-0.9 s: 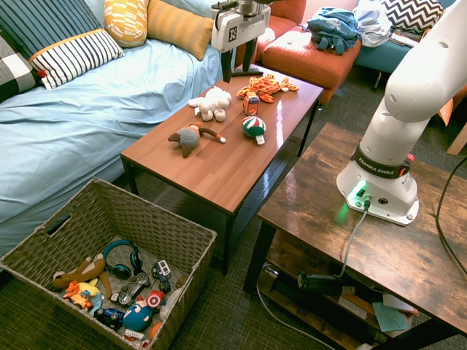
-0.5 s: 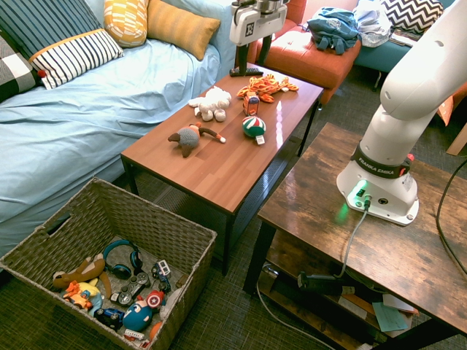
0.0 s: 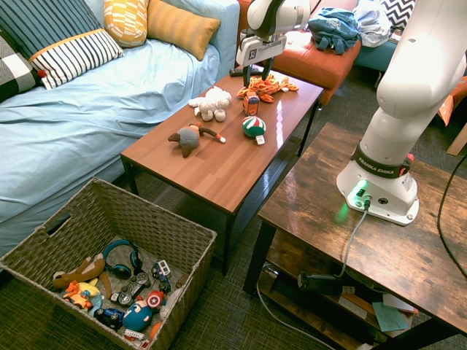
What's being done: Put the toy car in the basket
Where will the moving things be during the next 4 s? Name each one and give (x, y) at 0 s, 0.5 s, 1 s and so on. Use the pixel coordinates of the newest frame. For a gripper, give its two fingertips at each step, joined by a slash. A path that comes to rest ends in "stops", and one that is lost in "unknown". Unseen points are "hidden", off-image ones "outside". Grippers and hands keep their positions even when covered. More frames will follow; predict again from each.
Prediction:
orange toy truck: (251, 104) (251, 104) (251, 104) (250, 104) (241, 79) (208, 89) (161, 133) (148, 179) (152, 199)
robot gripper: (246, 85)/(263, 80) (243, 99)/(261, 95) (242, 104)/(259, 99) (244, 105)/(257, 100) (237, 80)/(247, 76) (204, 93)/(212, 85) (158, 137)/(164, 127) (146, 184)/(149, 173) (148, 205)/(152, 194)

